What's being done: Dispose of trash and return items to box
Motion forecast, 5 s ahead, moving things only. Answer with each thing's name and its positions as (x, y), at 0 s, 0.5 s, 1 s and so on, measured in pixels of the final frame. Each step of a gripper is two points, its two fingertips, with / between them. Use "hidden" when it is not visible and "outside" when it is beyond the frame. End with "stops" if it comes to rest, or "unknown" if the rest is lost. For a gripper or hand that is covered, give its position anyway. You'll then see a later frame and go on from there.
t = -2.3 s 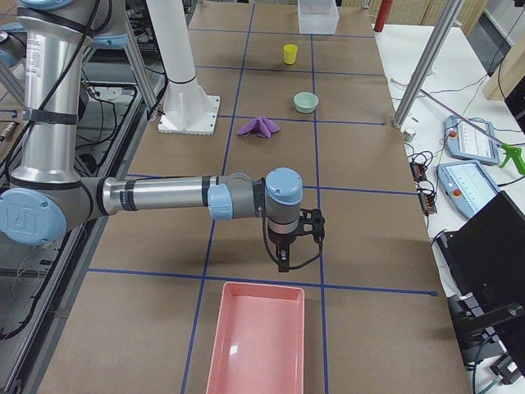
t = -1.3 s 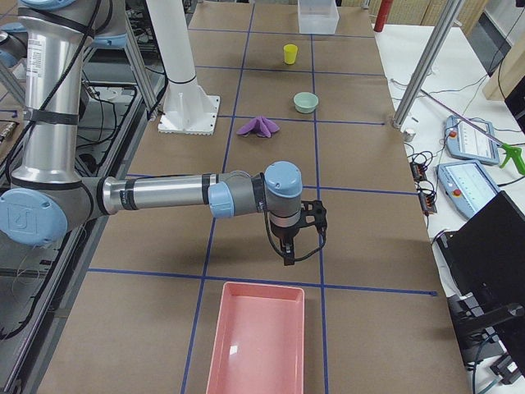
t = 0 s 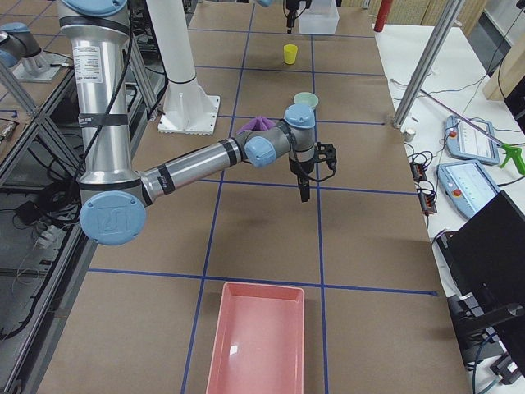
yellow cup: (290, 54) (290, 54) (290, 54) (296, 43) (304, 29) (311, 14) (316, 10) (318, 13) (318, 17) (318, 21) hidden
robot's left gripper: (291, 28)/(288, 34) (292, 37)/(289, 43) (292, 43)/(289, 48) (291, 48)/(291, 48) (296, 37)/(296, 37) (309, 10)/(309, 10) outside (317, 5)/(317, 5) (317, 16)/(317, 16) (322, 7)/(321, 12) outside/(329, 3)

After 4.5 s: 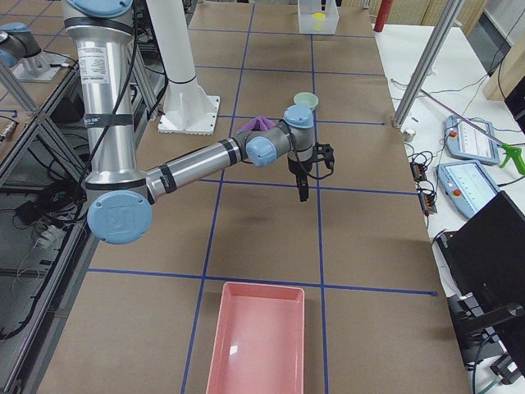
pale green bowl: (306, 102) (306, 102) (306, 102) (306, 102) (306, 102) (306, 102) (312, 91) (321, 72) (327, 60) hidden hidden
robot's left gripper: (323, 6)/(322, 11) outside/(330, 3) (324, 25)/(324, 31) (311, 58)/(310, 64) (301, 81)/(300, 88) (306, 91)/(305, 97) (308, 98)/(308, 98) (318, 81)/(318, 81) (328, 43)/(328, 43) (333, 1)/(333, 1) outside

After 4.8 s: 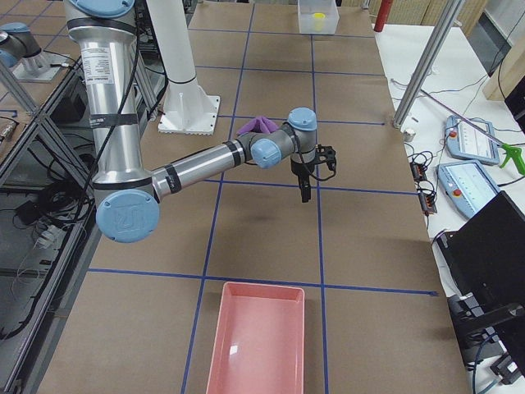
robot's left gripper: outside outside outside outside/(320, 4) outside outside outside outside stops
robot's right gripper: (301, 183)/(305, 202) (301, 183)/(305, 202) (301, 183)/(305, 202) (301, 183)/(305, 202) (302, 179)/(306, 198) (297, 152)/(297, 170) (278, 129)/(276, 146) (260, 115)/(256, 130) (257, 112)/(251, 125) (258, 119)/(255, 124) (264, 119)/(264, 119)

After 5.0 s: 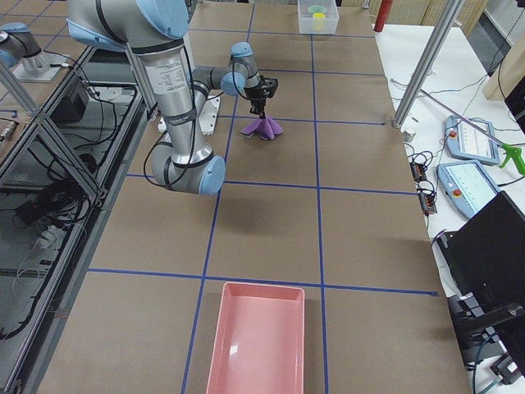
purple cloth: (262, 128) (279, 148) (295, 167) (311, 187) (302, 257) (276, 302) (245, 334) (253, 336) (262, 334) (268, 326) (269, 325)
robot's right gripper: (263, 119)/(263, 119) (277, 117)/(277, 118) (301, 129)/(301, 129) (316, 169)/(316, 169) (312, 247)/(312, 247) (277, 298)/(278, 299) (248, 323)/(248, 324) (249, 331)/(249, 332) (272, 306)/(274, 314) (300, 250)/(303, 278) (303, 225)/(305, 253)

